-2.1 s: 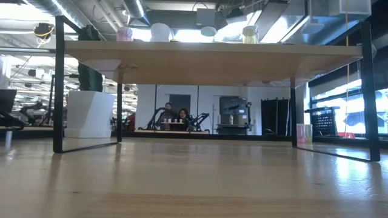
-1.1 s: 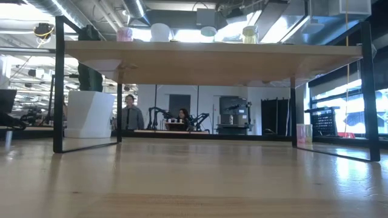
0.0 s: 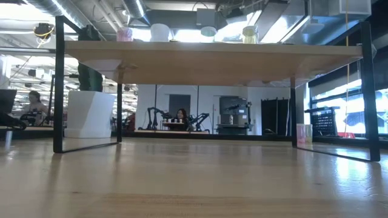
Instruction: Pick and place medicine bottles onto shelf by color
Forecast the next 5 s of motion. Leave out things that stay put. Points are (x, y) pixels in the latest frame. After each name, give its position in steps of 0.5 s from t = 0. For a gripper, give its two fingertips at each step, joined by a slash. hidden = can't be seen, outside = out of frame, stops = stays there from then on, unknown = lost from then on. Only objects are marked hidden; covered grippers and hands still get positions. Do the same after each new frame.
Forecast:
translucent green pill bottle: hidden hidden hidden hidden hidden hidden hidden hidden (88, 50) (88, 94) (104, 110)
left gripper: outside outside outside outside outside outside outside outside (87, 27)/(94, 31) (89, 75)/(97, 75) (109, 93)/(112, 92)

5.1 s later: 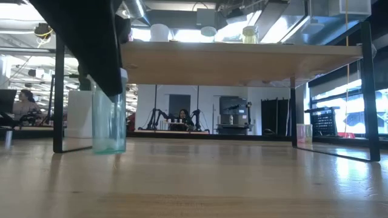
translucent green pill bottle: (109, 111) (101, 131) stops
left gripper: (113, 95)/(115, 94) (106, 95)/(112, 94) (98, 92)/(113, 93) (116, 48)/(119, 58) outside outside outside outside outside outside outside

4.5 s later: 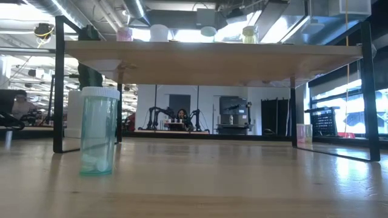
right gripper: outside outside outside (58, 45)/(82, 59) (65, 67)/(88, 76) (73, 88)/(93, 92) (80, 110)/(98, 109) outside outside outside outside

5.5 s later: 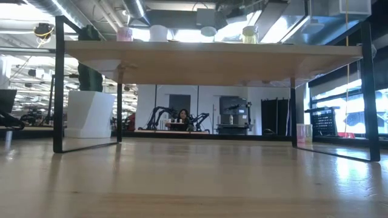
right gripper: outside outside outside outside outside (204, 6)/(211, 11) (202, 12)/(210, 16) (202, 13)/(210, 18) (203, 15)/(214, 22) outside outside

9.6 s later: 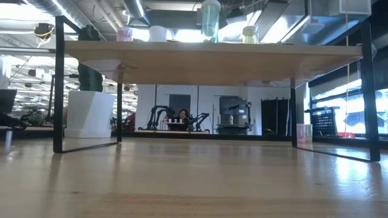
white bottle with yellow label: hidden hidden hidden hidden hidden hidden hidden (4, 7) (31, 45) (56, 77) (68, 87)
left gripper: outside outside outside outside outside outside outside outside (63, 62)/(84, 74) (71, 68)/(88, 78) (85, 78)/(96, 84)

